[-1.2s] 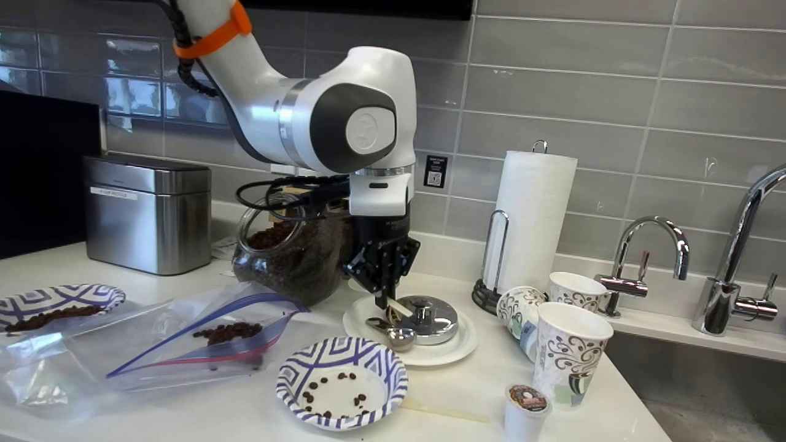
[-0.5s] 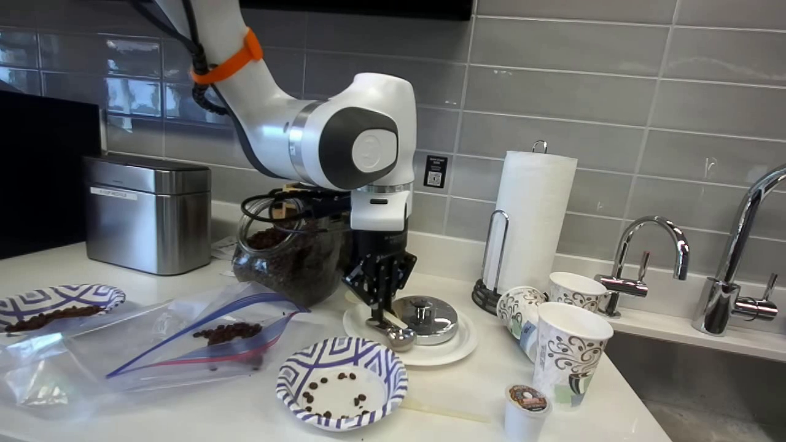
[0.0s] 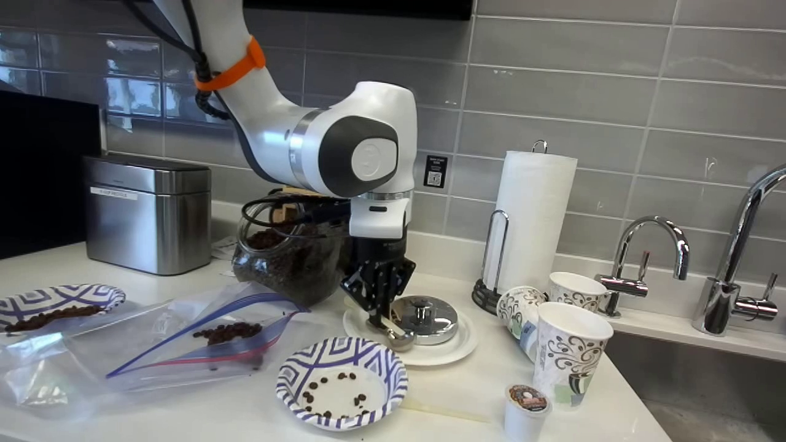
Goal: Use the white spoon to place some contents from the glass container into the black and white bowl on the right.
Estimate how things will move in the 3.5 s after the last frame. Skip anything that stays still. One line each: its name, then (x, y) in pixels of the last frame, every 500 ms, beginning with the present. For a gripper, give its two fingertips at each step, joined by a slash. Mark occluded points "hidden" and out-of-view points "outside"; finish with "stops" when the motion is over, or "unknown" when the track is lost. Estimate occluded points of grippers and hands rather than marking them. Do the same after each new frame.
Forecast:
gripper: (377, 326)/(383, 323) (372, 329)/(392, 318) (367, 324)/(407, 303) (365, 318)/(411, 302) (398, 301)/(427, 267) (394, 280)/(405, 243) (426, 301)/(413, 262) (447, 290)/(416, 258)

